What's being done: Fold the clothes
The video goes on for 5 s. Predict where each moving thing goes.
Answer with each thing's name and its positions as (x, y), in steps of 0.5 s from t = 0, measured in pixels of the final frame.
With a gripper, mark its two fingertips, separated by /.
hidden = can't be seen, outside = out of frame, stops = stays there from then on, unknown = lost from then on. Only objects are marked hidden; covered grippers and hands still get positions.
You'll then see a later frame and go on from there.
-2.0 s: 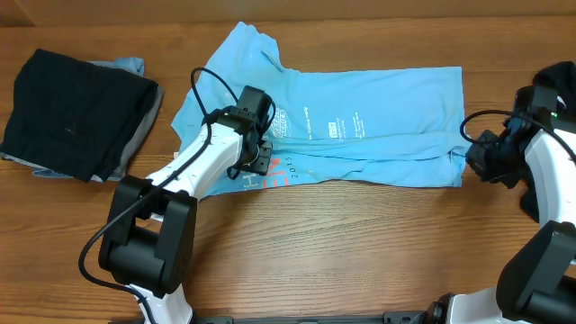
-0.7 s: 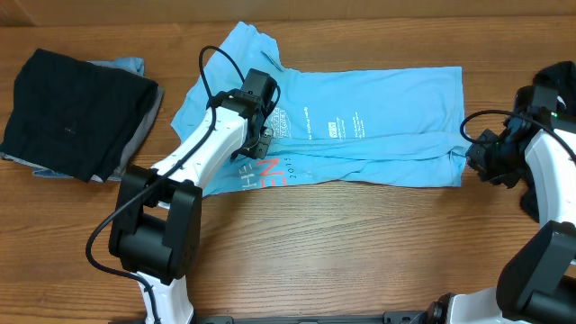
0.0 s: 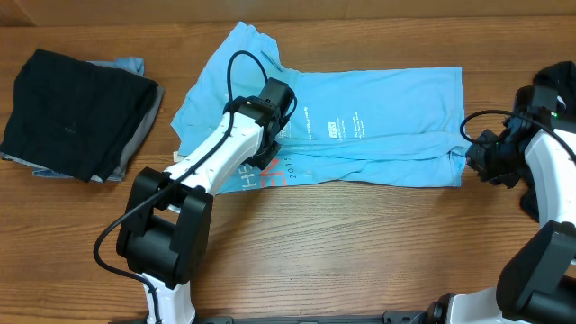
robot's left gripper: (243, 148)/(249, 153) (242, 159)/(246, 162) (239, 154)/(248, 160) (239, 158)/(247, 164) (242, 160)/(242, 161) (238, 146)/(238, 146) (241, 117)/(242, 117) (233, 90)/(247, 100) (217, 123)/(232, 132) (226, 137)/(242, 150) (225, 134)/(240, 147)

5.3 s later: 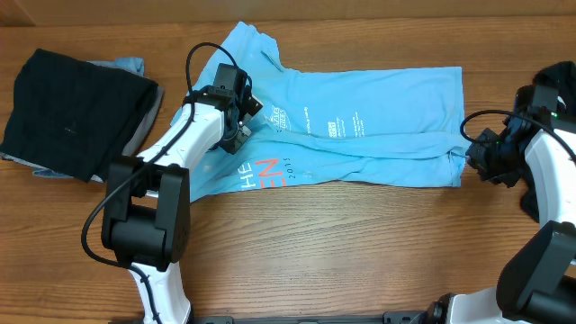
robot's left gripper: (222, 132)/(232, 140) (226, 133)/(227, 134) (224, 108)/(225, 109) (189, 93)/(219, 110) (221, 131)/(222, 131) (228, 127)/(228, 127) (229, 126)/(230, 126) (230, 122)/(231, 122) (196, 92)/(204, 94) (225, 100)/(225, 100) (239, 118)/(239, 118)

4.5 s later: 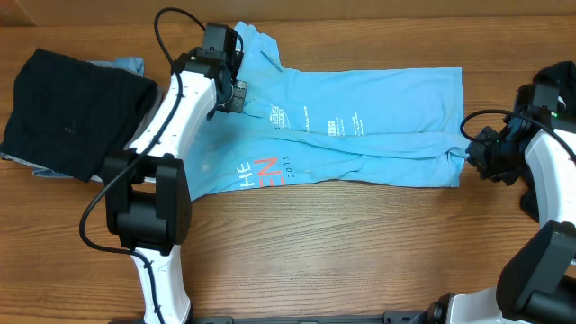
robot's left gripper: (226, 101)/(226, 101) (241, 117)/(241, 117) (251, 104)/(261, 105) (202, 103)/(239, 92) stops
robot's right gripper: (470, 162)/(477, 169) (469, 162)/(477, 169) (467, 162)/(476, 168) (383, 147)/(397, 146) (372, 144)/(375, 141) (378, 148)/(384, 139) (381, 152)/(381, 151) (388, 123)/(388, 123) (377, 117)/(382, 112) (410, 109)/(429, 99) (449, 137)/(467, 128)

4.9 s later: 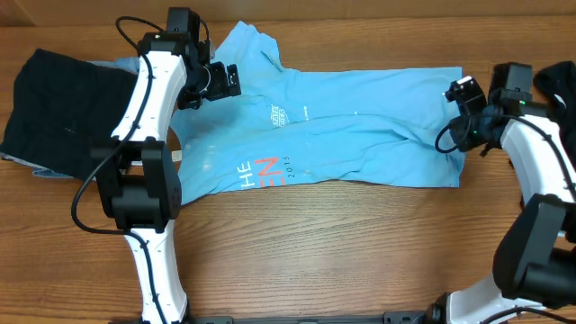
robot's right gripper: (453, 133)/(464, 128) (444, 145)/(461, 133) (440, 151)/(453, 141) (437, 151)/(452, 141) (449, 135)/(450, 135) (438, 126)/(457, 114) (460, 94)/(501, 95) (449, 158)/(449, 158) (446, 176)/(446, 176) (471, 182)/(471, 182) (444, 169)/(444, 169)

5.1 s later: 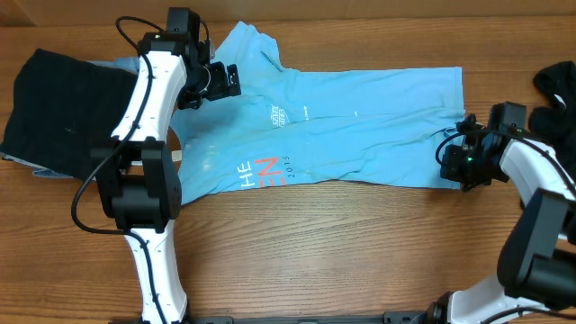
light blue T-shirt: (312, 125) (312, 125) (312, 125) (312, 125) (314, 126) (319, 128) (321, 130) (321, 130) (321, 139) (321, 160) (321, 170)
robot's left gripper: (202, 103)/(239, 92) (202, 103)/(239, 92) (217, 123)/(217, 123) (211, 179)/(212, 179) (203, 203)/(203, 203) (193, 203)/(193, 203) (191, 148)/(195, 146) (219, 164)/(219, 164) (219, 176)/(219, 176) (197, 204)/(197, 204) (196, 111)/(204, 109)
robot's right gripper: (442, 171)/(442, 171) (450, 172)/(450, 172) (450, 173)/(450, 173) (446, 171)/(446, 171) (465, 180)/(465, 180) (484, 191)/(484, 191) (465, 159)/(465, 159) (436, 159)/(436, 159) (431, 178)/(431, 178) (442, 215)/(442, 215) (462, 165)/(462, 165)

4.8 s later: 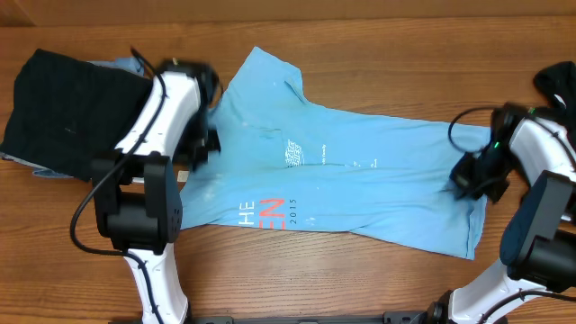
light blue T-shirt: (321, 170) (321, 170) (321, 170) (321, 170) (321, 170) (321, 170) (320, 165) (316, 150) (313, 143) (312, 149) (309, 156)
robot's left gripper: (193, 176)/(193, 176) (210, 61)/(242, 59) (238, 69)/(264, 71) (246, 61)/(273, 67) (244, 60)/(271, 65) (244, 60)/(270, 65) (251, 66)/(254, 67) (224, 46)/(224, 46) (214, 41)/(215, 42) (207, 85)/(207, 85) (213, 86)/(213, 86)
robot's right gripper: (456, 199)/(456, 199) (467, 131)/(477, 138) (475, 112)/(490, 119) (468, 122)/(483, 128) (465, 131)/(489, 139) (465, 126)/(495, 136) (475, 128)/(476, 128) (474, 104)/(474, 104) (457, 90)/(457, 90) (447, 113)/(447, 113) (455, 134)/(455, 134)

